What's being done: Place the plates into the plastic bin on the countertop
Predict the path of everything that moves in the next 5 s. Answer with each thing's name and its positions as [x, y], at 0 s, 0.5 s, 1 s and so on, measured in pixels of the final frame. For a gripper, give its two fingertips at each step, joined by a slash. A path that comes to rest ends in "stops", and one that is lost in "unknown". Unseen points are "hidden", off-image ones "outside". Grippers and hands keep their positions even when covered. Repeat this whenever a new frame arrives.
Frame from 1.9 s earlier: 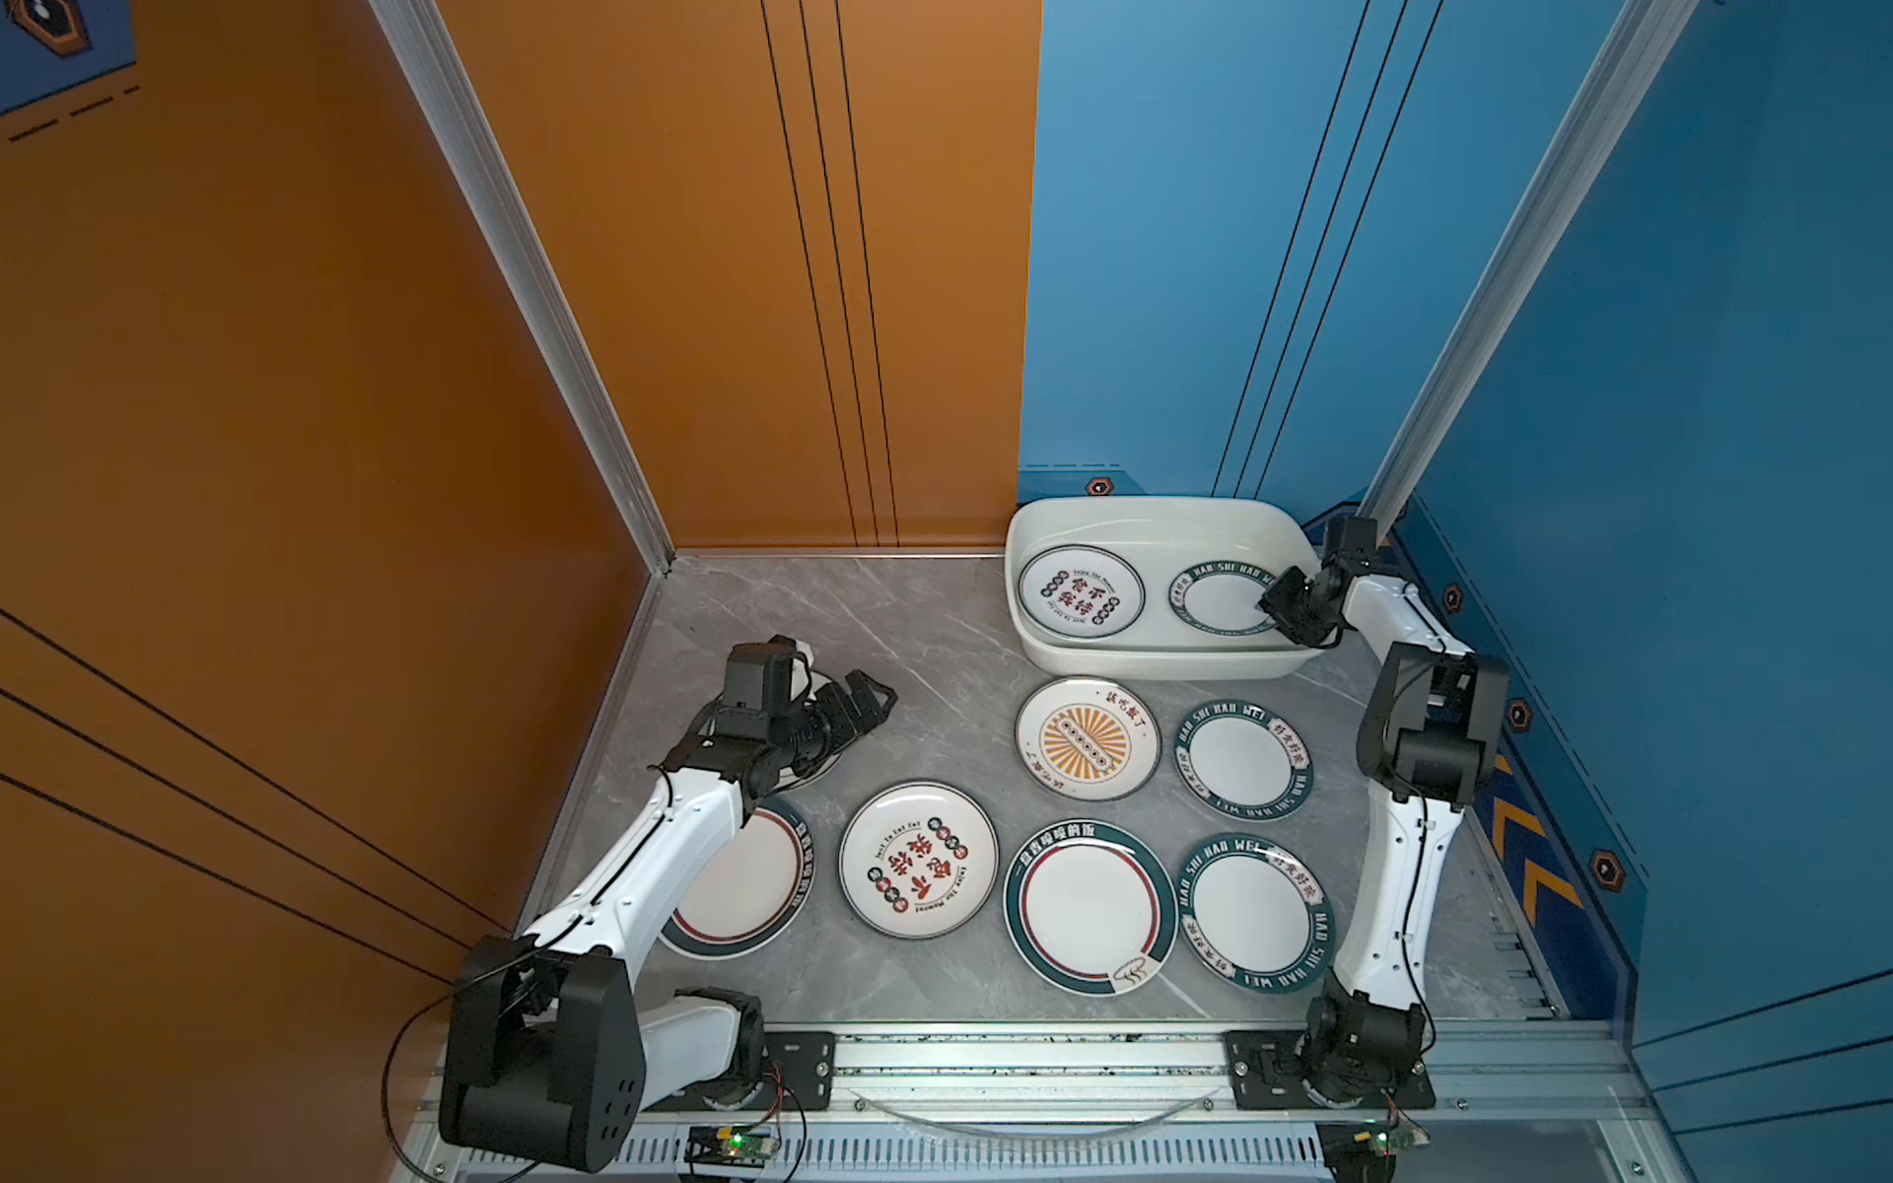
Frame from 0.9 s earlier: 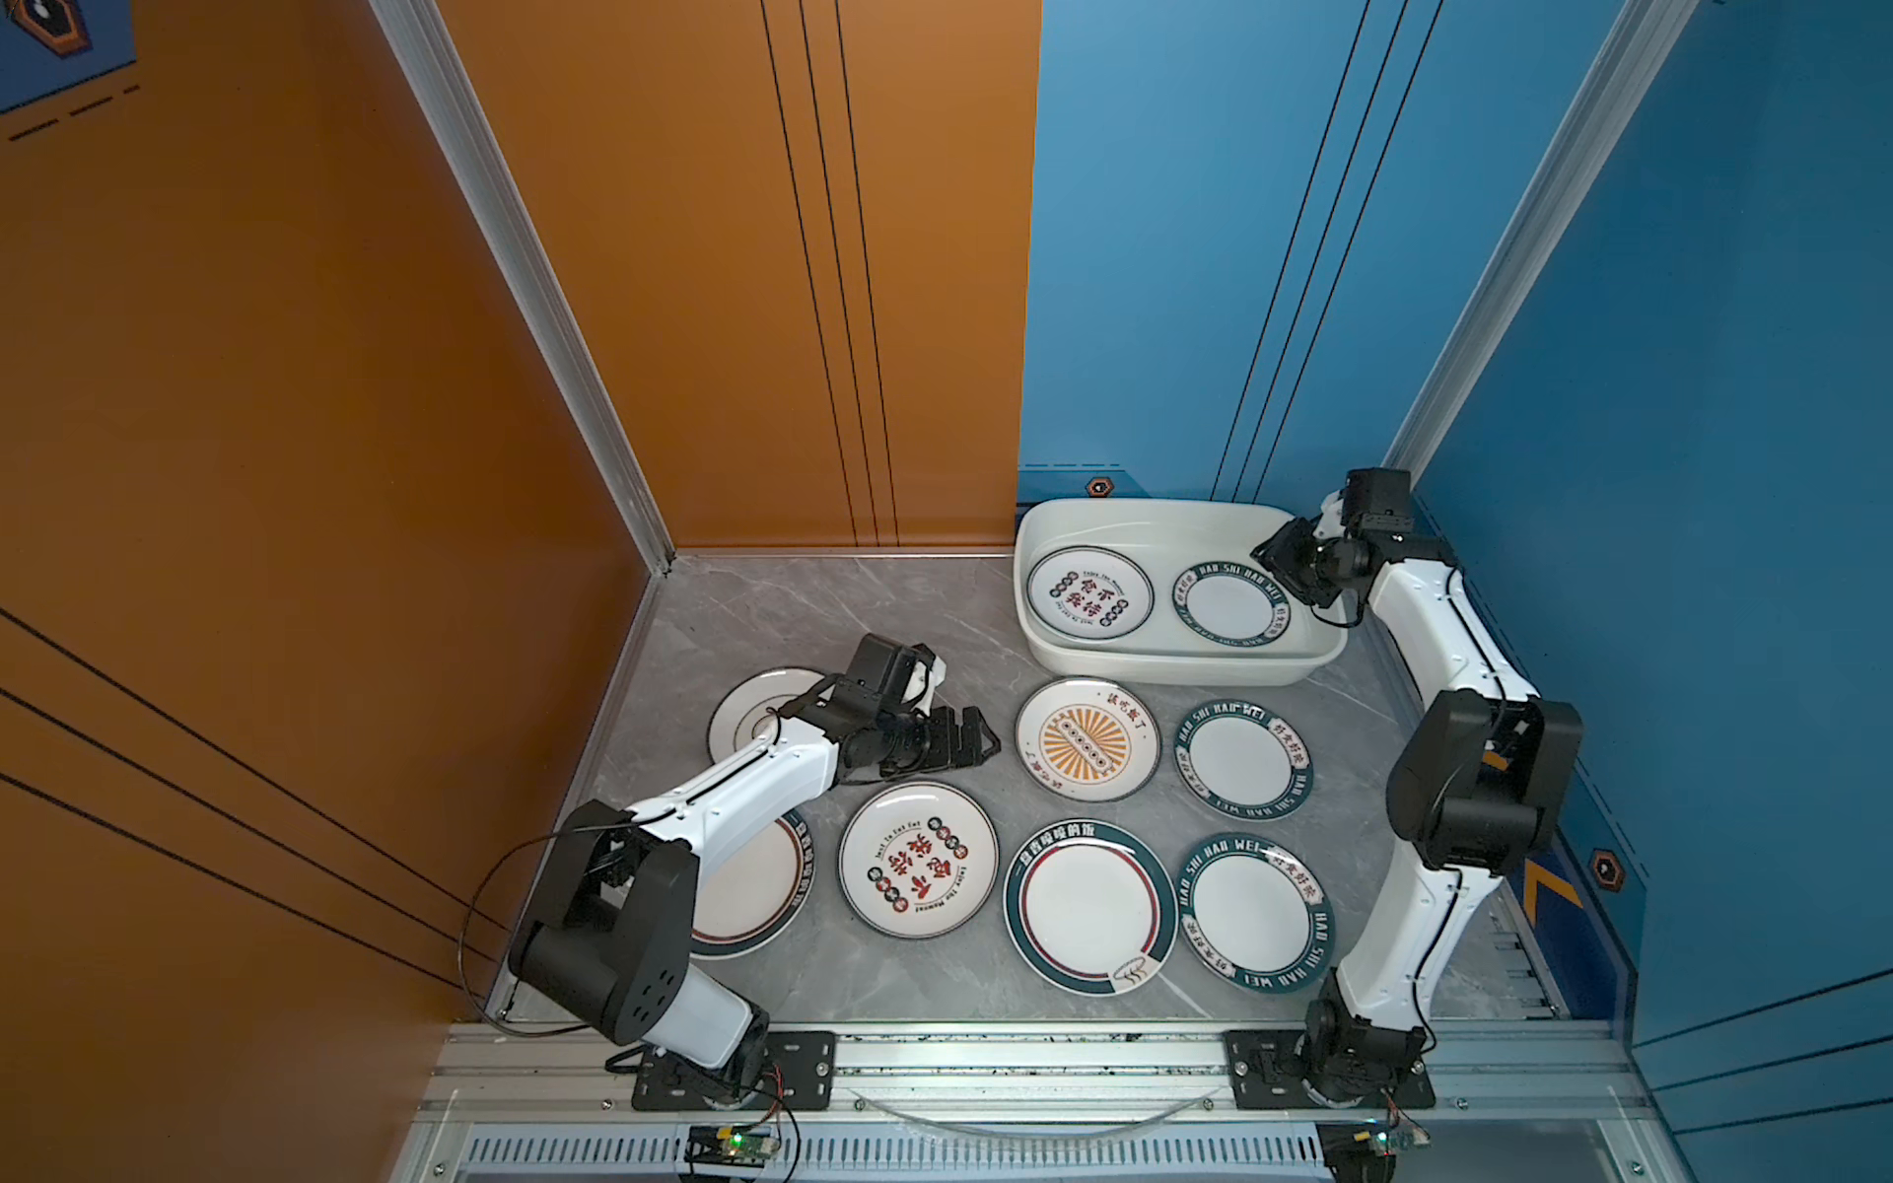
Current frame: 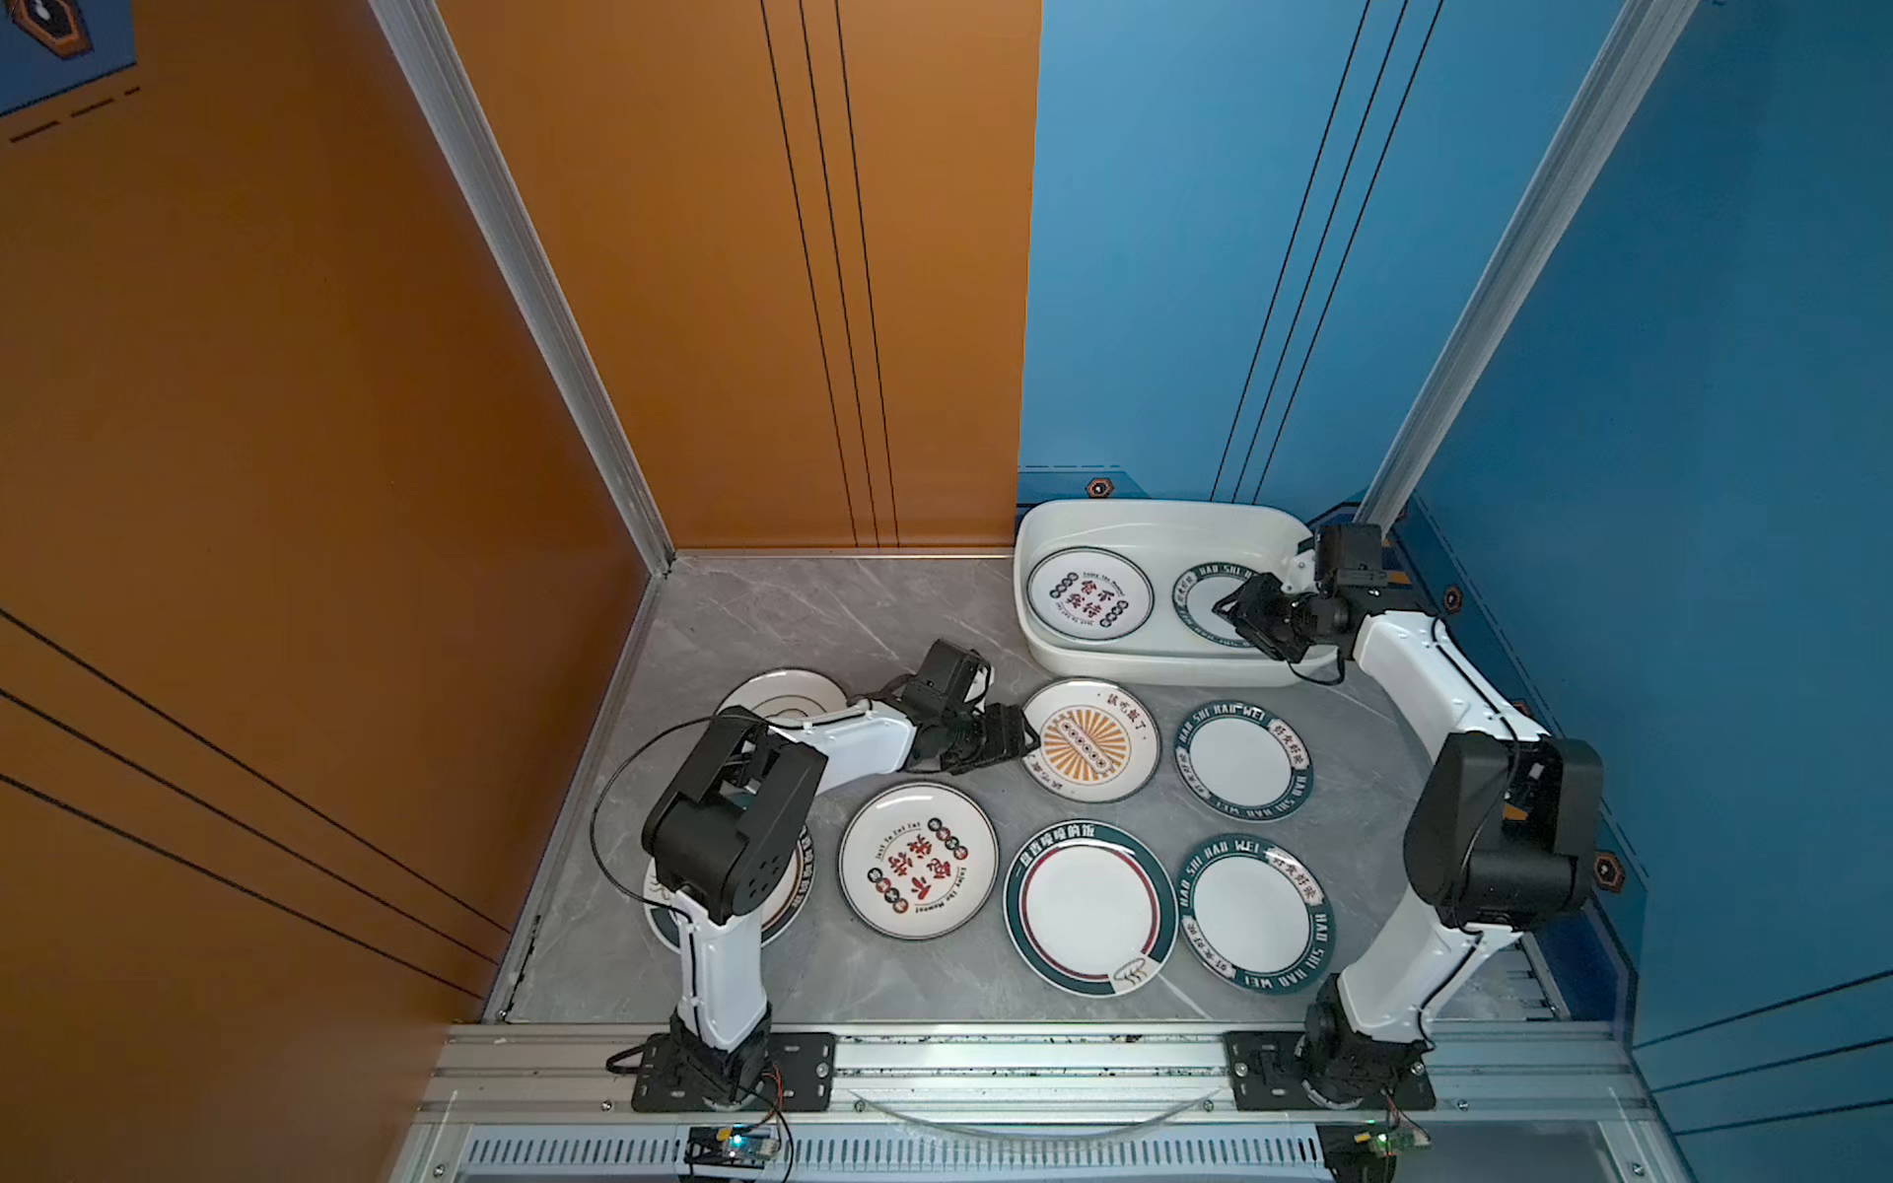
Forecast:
orange sunburst plate: [1088, 739] [1088, 739] [1090, 739] [1091, 740] [1077, 743] [1019, 745] [965, 738] [956, 714] [966, 690] [983, 682] [992, 660]
robot's left gripper: [998, 752]/[1040, 741] [1013, 750]/[1042, 741] [1024, 742]/[1042, 737] [1029, 741]/[1036, 739] [1016, 741]/[1021, 739] [955, 743]/[958, 741] [896, 736]/[899, 734] [889, 719]/[892, 716] [902, 686]/[905, 684] [919, 681]/[921, 679] [924, 669]/[928, 667]
robot's right gripper: [1215, 607]/[1237, 627] [1214, 616]/[1236, 636] [1214, 621]/[1236, 641] [1215, 625]/[1237, 645] [1211, 635]/[1233, 656] [1155, 620]/[1184, 645] [1102, 643]/[1132, 663] [1057, 667]/[1082, 685] [1025, 676]/[1044, 692] [1018, 674]/[1025, 681] [1021, 674]/[1023, 678]

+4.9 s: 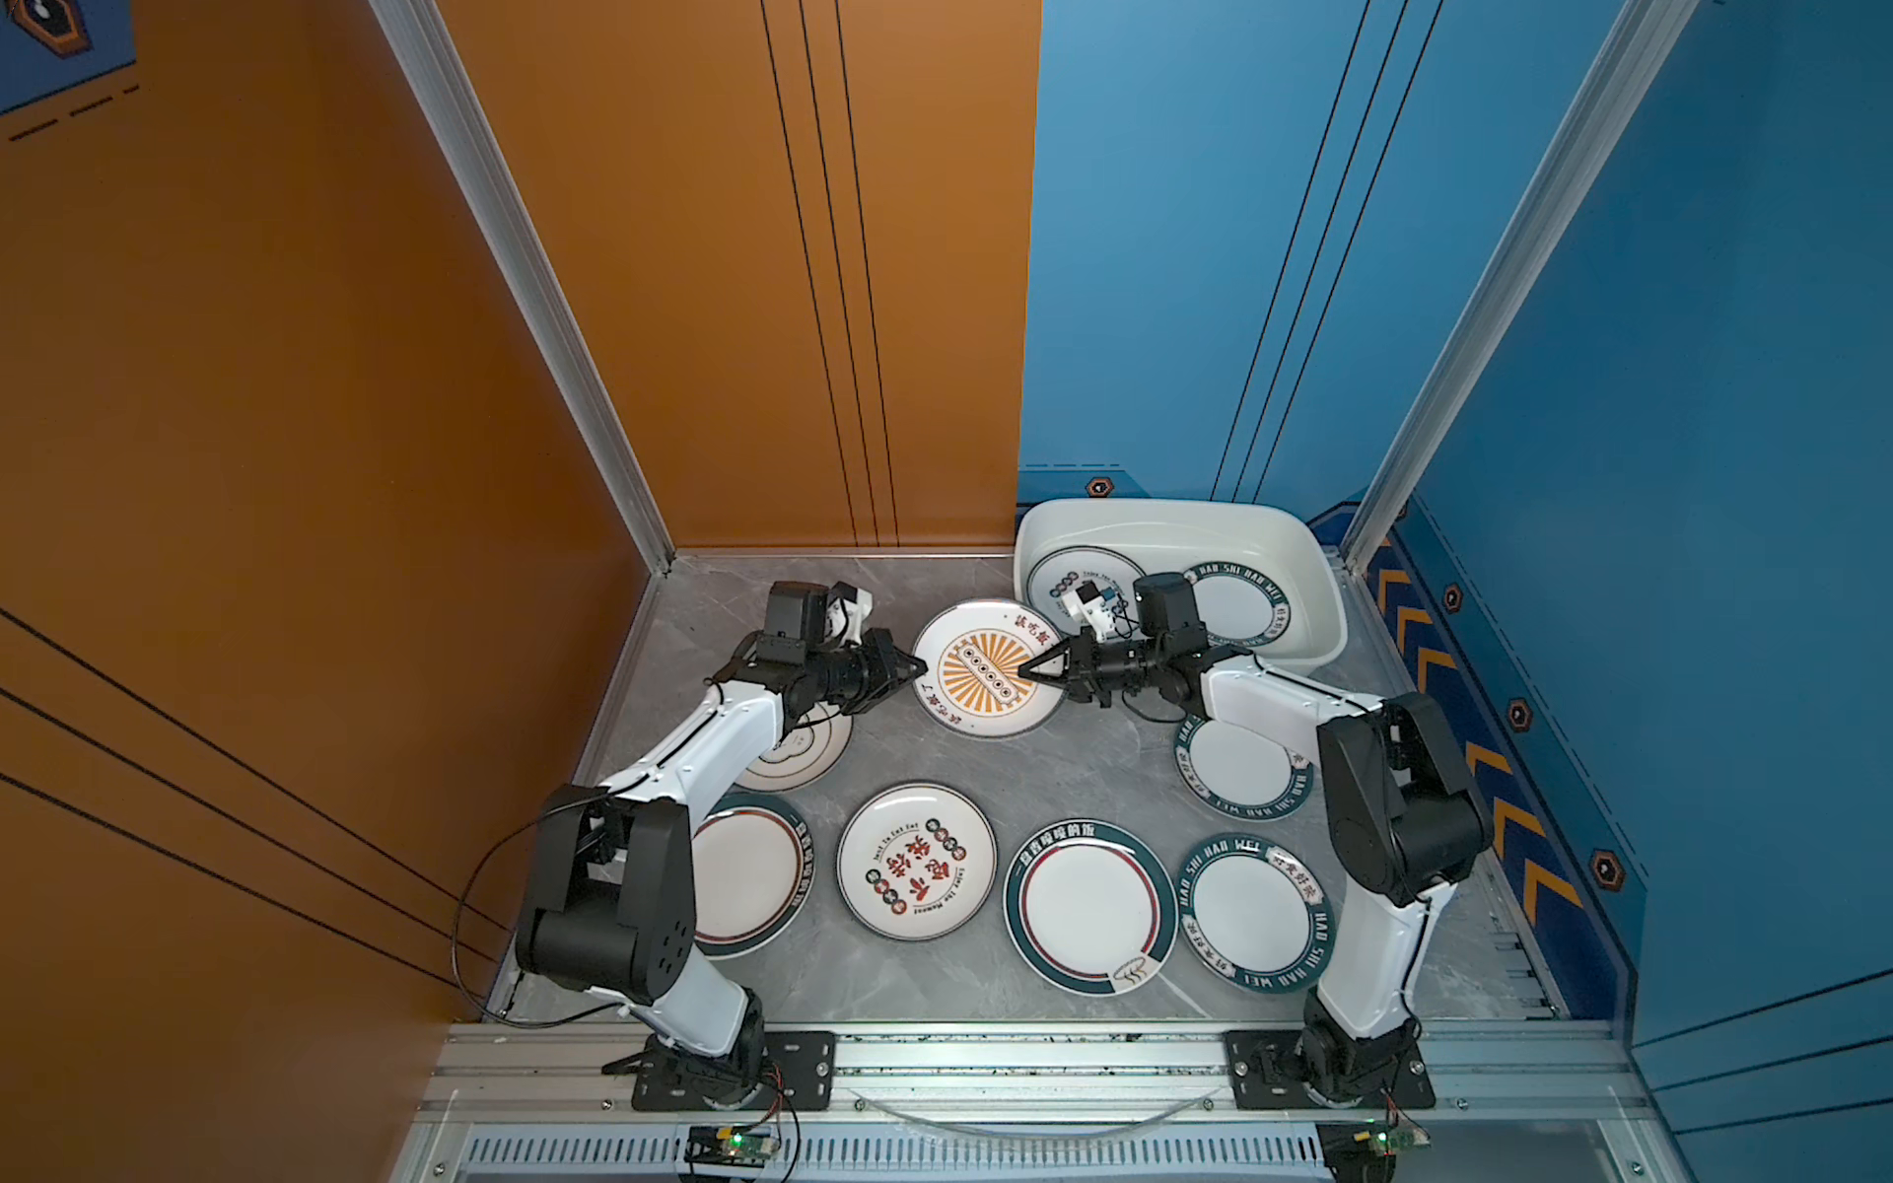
orange sunburst plate: [988, 665] [1010, 636] [1115, 550] [1124, 580] [1109, 589] stops
robot's left gripper: [924, 670]/[926, 668] [911, 688]/[949, 663] [829, 722]/[876, 685] [764, 736]/[814, 692] [735, 755]/[783, 706] [731, 760]/[778, 710] [724, 766]/[771, 715] [716, 772]/[763, 721] [707, 780]/[755, 728] [702, 798]/[749, 742] [694, 798]/[736, 741]
robot's right gripper: [1019, 674]/[1022, 678] [1035, 657]/[1038, 661] [1143, 562]/[1146, 566] [1153, 587]/[1157, 592] [1136, 597]/[1139, 601] [1124, 602]/[1137, 616] [1120, 603]/[1142, 620] [1129, 604]/[1155, 620] [1141, 617]/[1170, 631] [1151, 581]/[1181, 595] [1149, 626]/[1179, 640]

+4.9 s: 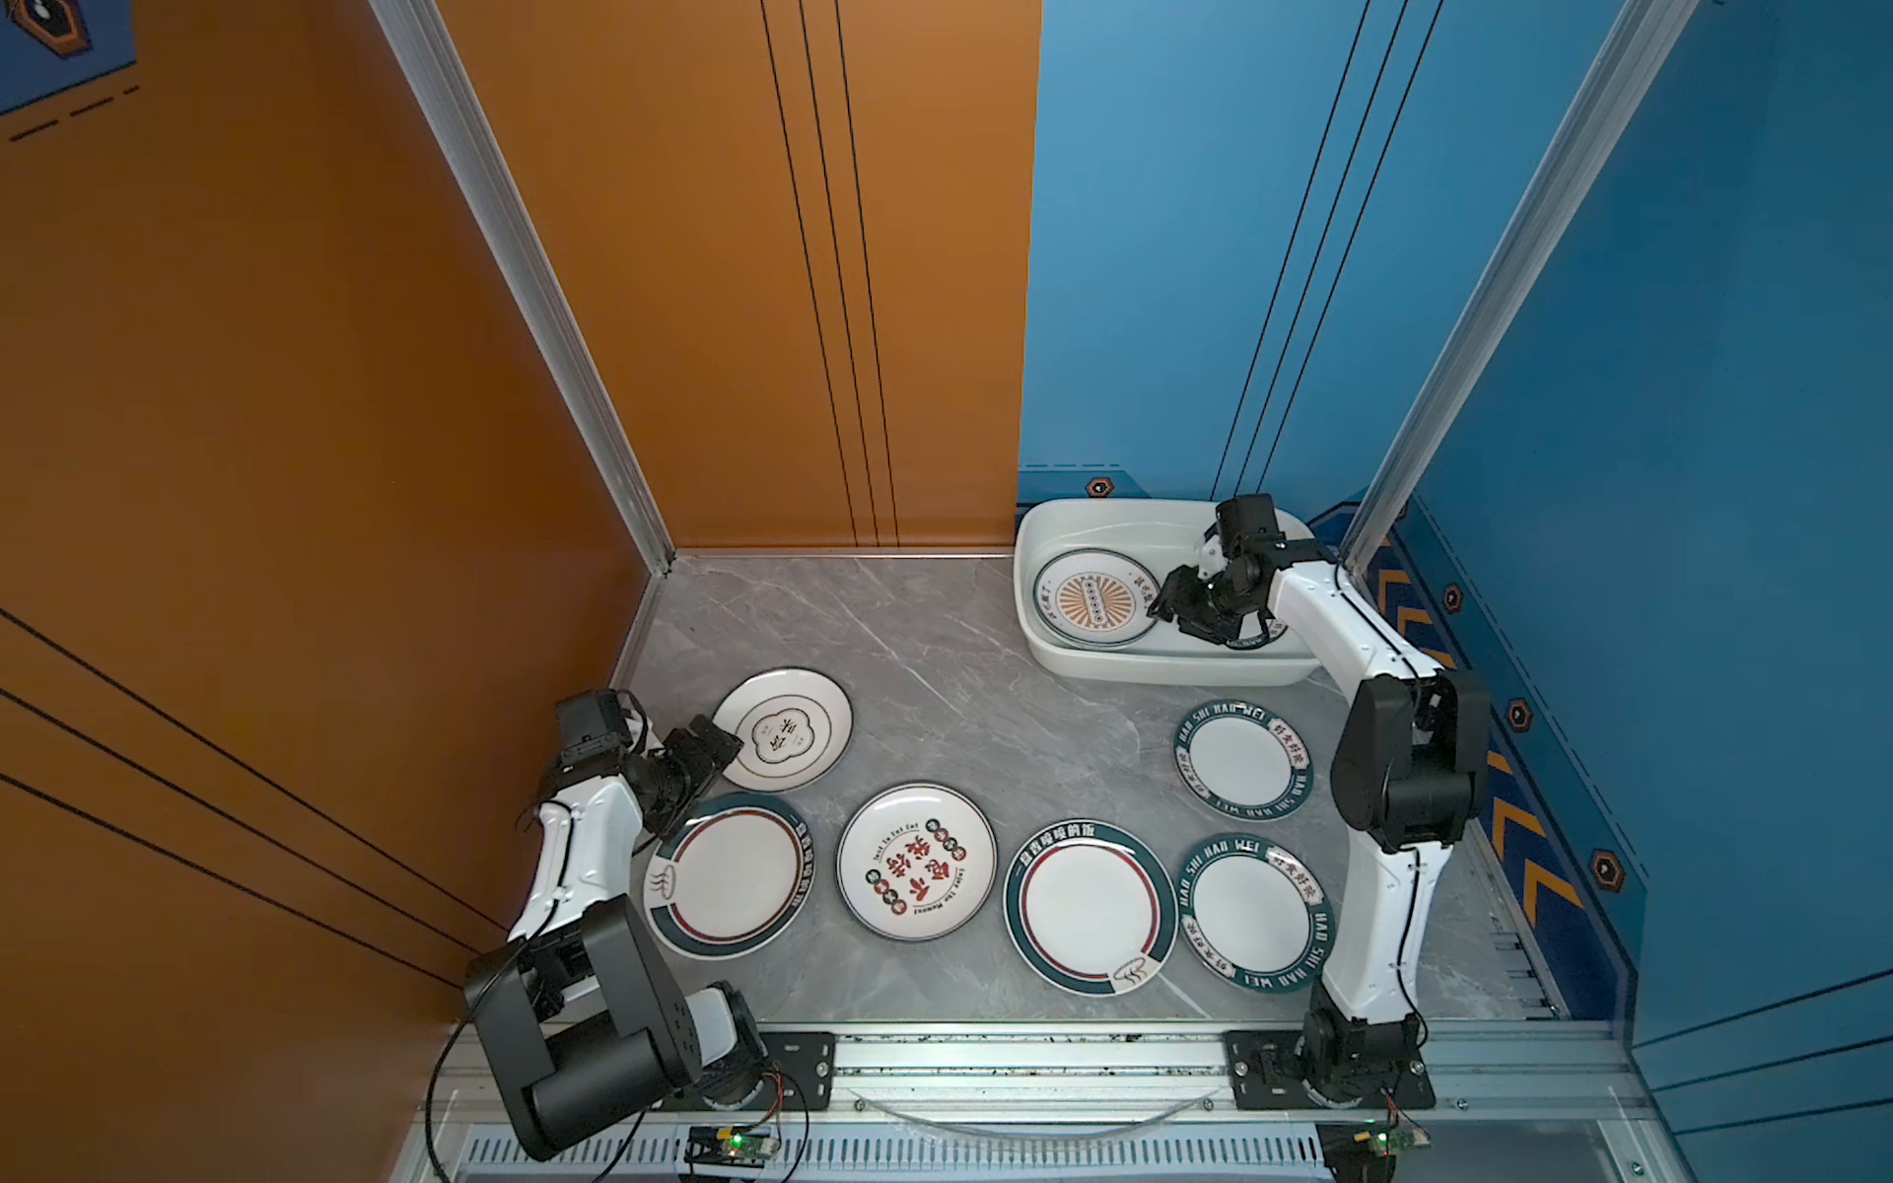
white plate with thin dark rim: [781, 728] [781, 728] [781, 728] [781, 728] [790, 720] [802, 707] [816, 699] [859, 683] [909, 665] [961, 639] [1003, 645]
robot's left gripper: [696, 801]/[738, 743] [698, 791]/[734, 738] [725, 783]/[752, 745] [730, 775]/[748, 750] [736, 759]/[745, 745] [753, 741]/[756, 736] [764, 731]/[766, 727] [803, 726]/[806, 723] [848, 664]/[850, 661] [896, 653]/[898, 650] [936, 651]/[939, 649]
robot's right gripper: [1150, 611]/[1180, 625] [1146, 635]/[1176, 650] [1144, 634]/[1172, 649] [1142, 634]/[1170, 649] [1143, 636]/[1171, 651] [1144, 641]/[1172, 656] [1133, 655]/[1159, 671] [1111, 645]/[1133, 661] [1069, 641]/[1090, 659] [1047, 641]/[1066, 658] [1030, 642]/[1045, 657]

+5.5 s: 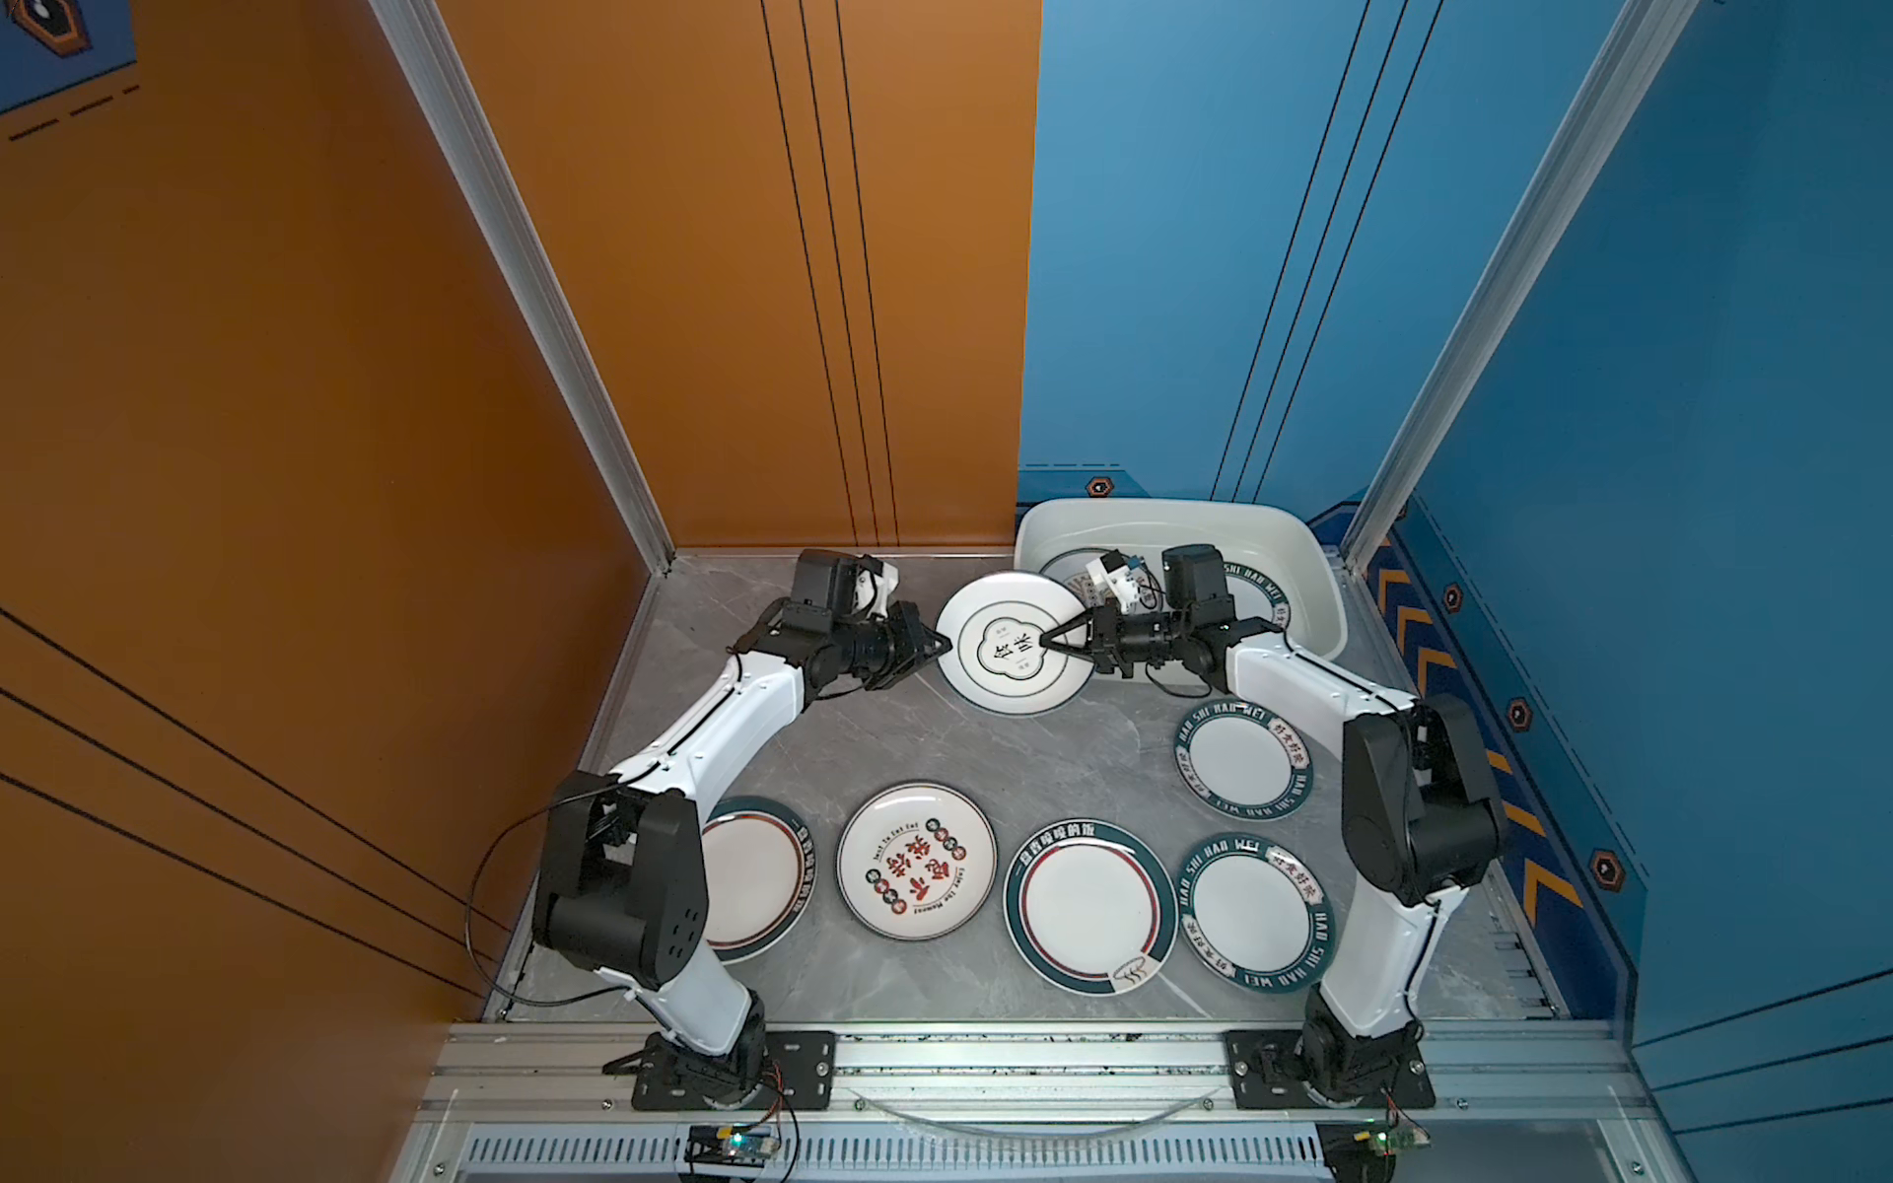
white plate with thin dark rim: [1014, 642] [1045, 618] [1108, 573] [1117, 583] [1124, 591] [1119, 599] [1113, 603] [1105, 601] stops
robot's left gripper: [948, 648]/[951, 646] [925, 668]/[974, 637] [860, 666]/[912, 633] [834, 718]/[887, 685] [829, 722]/[881, 688] [832, 724]/[884, 691] [842, 730]/[895, 699] [849, 734]/[903, 705] [866, 741]/[921, 716] [902, 723]/[961, 710] [1016, 732]/[1073, 736]
robot's right gripper: [1041, 644]/[1044, 648] [1070, 615]/[1073, 619] [1146, 573]/[1150, 577] [1153, 593]/[1157, 597] [1149, 594]/[1153, 598] [1145, 605]/[1159, 617] [1147, 611]/[1171, 627] [1144, 615]/[1170, 629] [1125, 623]/[1151, 636] [1149, 599]/[1176, 612] [1209, 594]/[1239, 611]

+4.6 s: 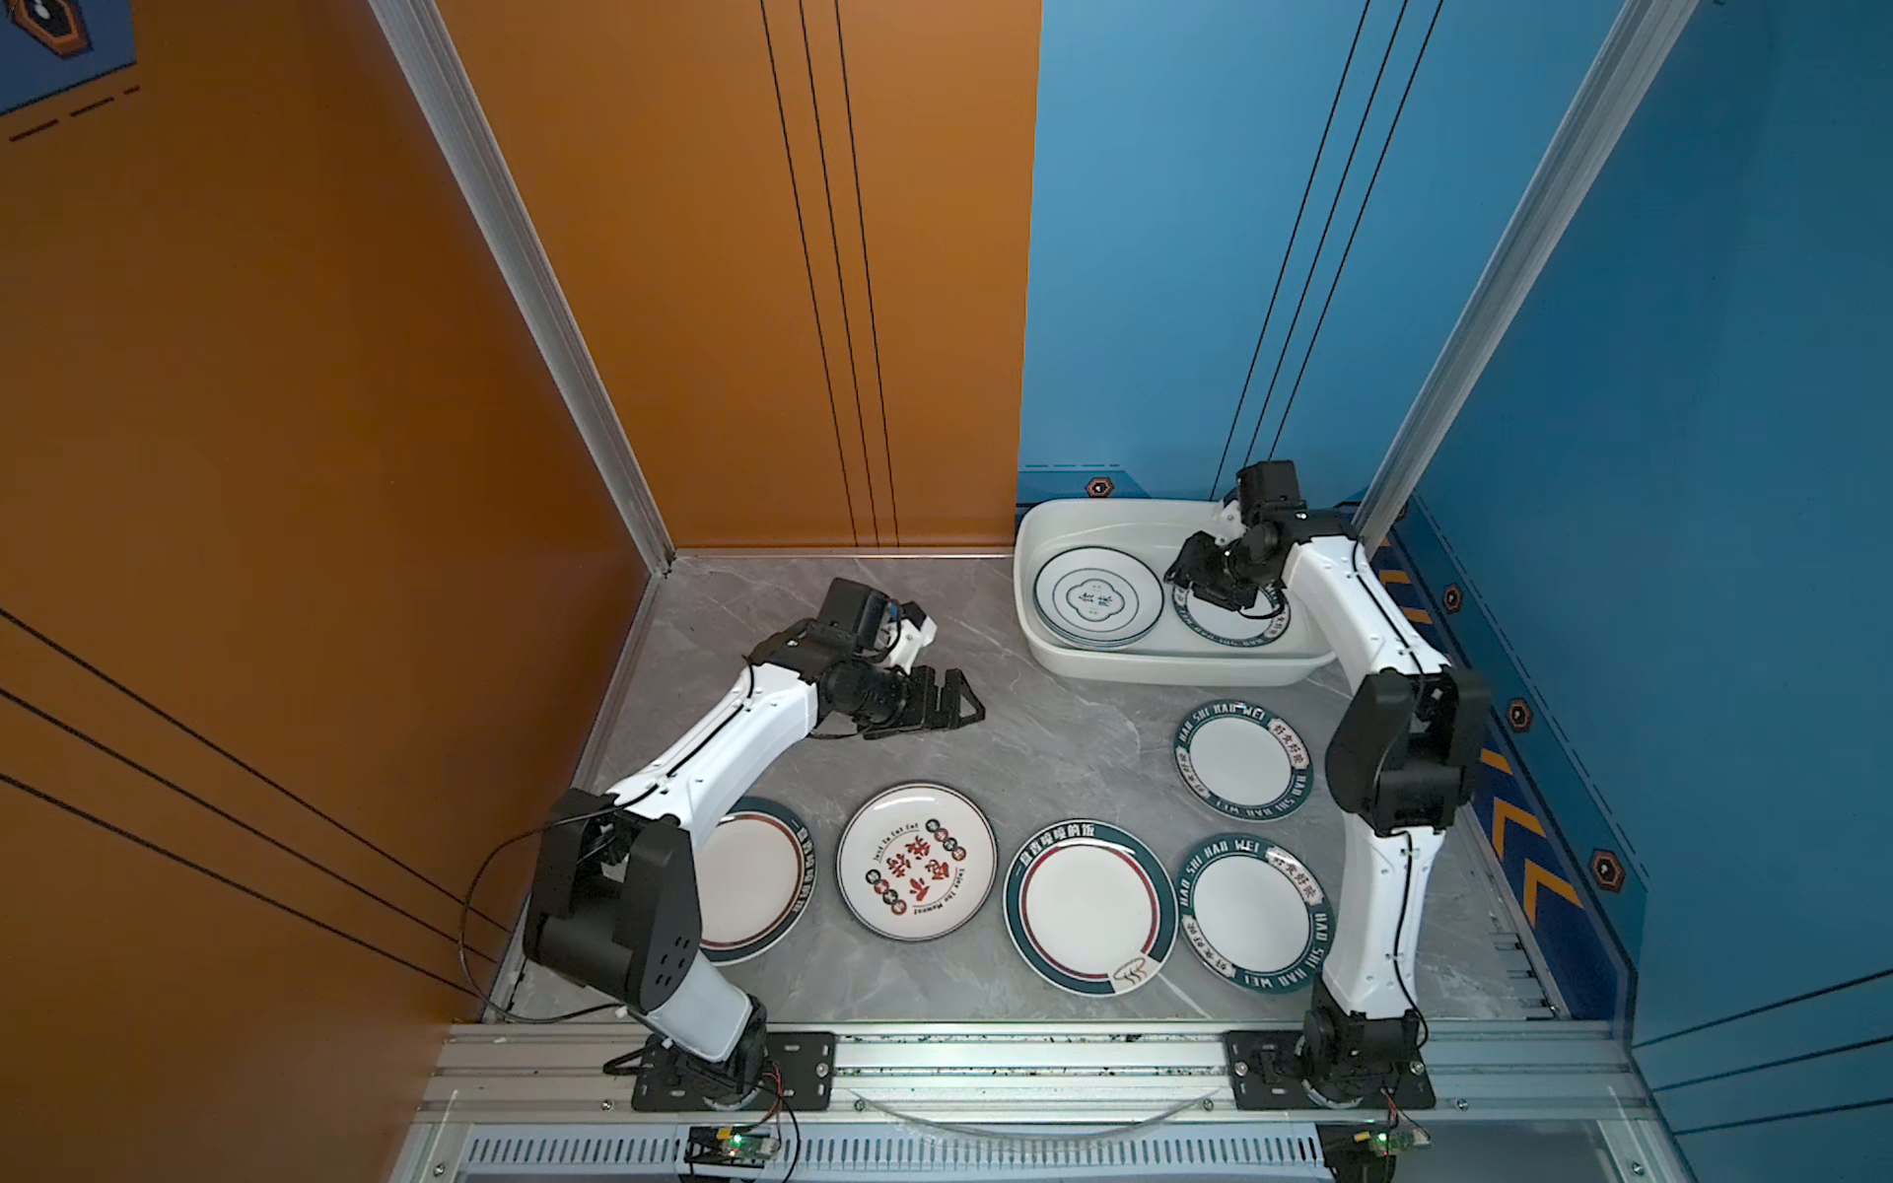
small green-rimmed plate: [1242, 760] [1242, 760] [1242, 760] [1242, 760] [1242, 760] [1242, 760] [1251, 760] [1248, 760] [1187, 758] [1129, 754] [1080, 736]
robot's left gripper: [923, 723]/[982, 715] [1032, 738]/[1091, 740] [1153, 801]/[1212, 791] [1152, 781]/[1209, 766] [1167, 773]/[1205, 762] [1182, 767]/[1207, 759] [1187, 762]/[1198, 758] [1186, 758]/[1190, 756] [1148, 756]/[1151, 755] [1061, 760]/[1063, 758] [967, 760]/[969, 758]
robot's right gripper: [1166, 579]/[1194, 593] [1214, 609]/[1243, 626] [1236, 625]/[1264, 644] [1245, 631]/[1273, 651] [1242, 634]/[1269, 654] [1244, 635]/[1270, 656] [1244, 635]/[1270, 656] [1243, 637]/[1268, 658] [1243, 644]/[1268, 665] [1226, 641]/[1252, 661] [1193, 641]/[1218, 660]

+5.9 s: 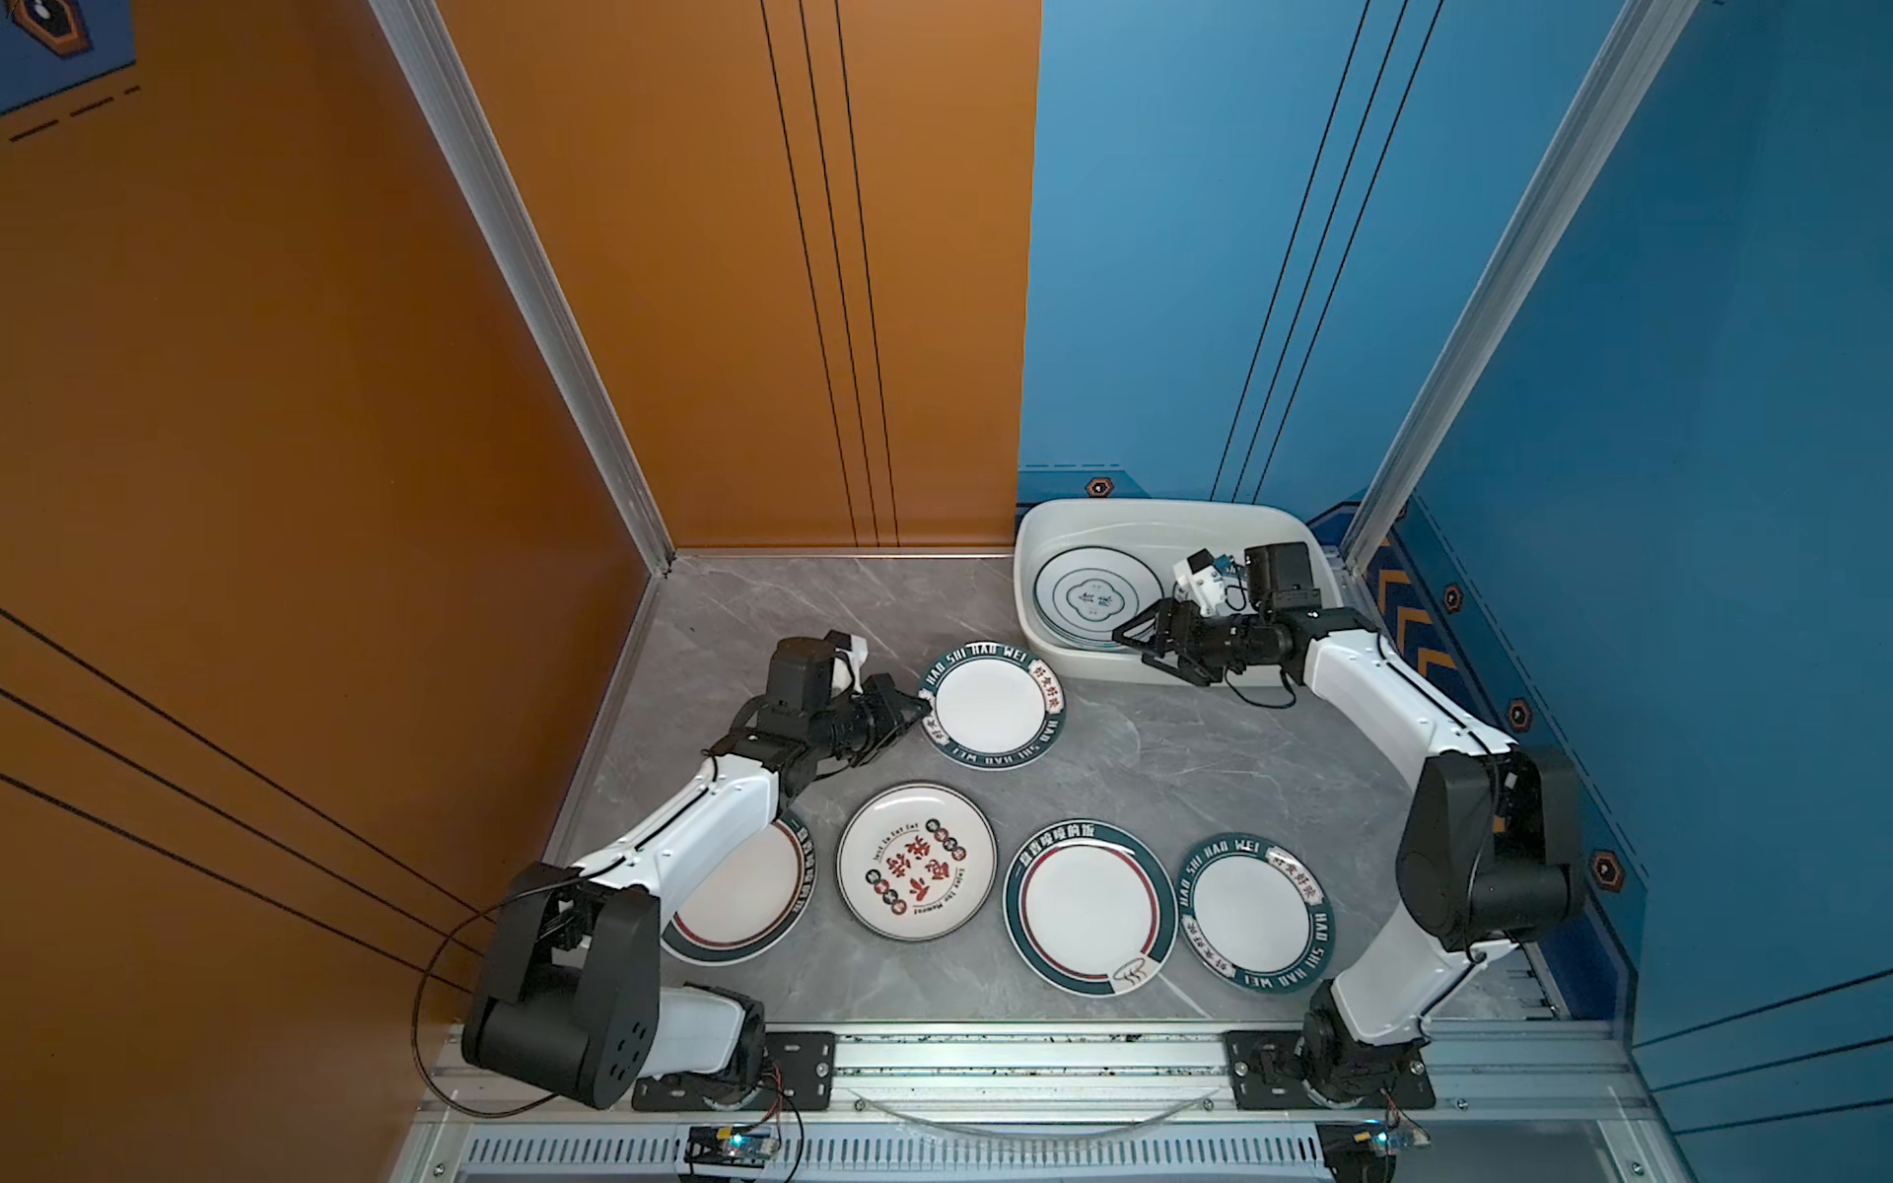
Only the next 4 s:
small green-rimmed plate: [991, 704] [1003, 683] [1025, 678] [1029, 677] [1048, 661] [1125, 637] [1215, 613] [1251, 606] [1247, 610]
robot's left gripper: [926, 708]/[928, 706] [937, 685]/[939, 683] [964, 673]/[966, 672] [965, 680]/[967, 678] [948, 690]/[984, 664] [899, 707]/[944, 675] [884, 723]/[933, 694] stops
robot's right gripper: [1114, 636]/[1142, 657] [1075, 651]/[1098, 672] [1050, 668]/[1062, 680] [1054, 670]/[1056, 673] [1064, 661]/[1066, 664] [1221, 575]/[1224, 579] [1266, 605]/[1269, 609] stops

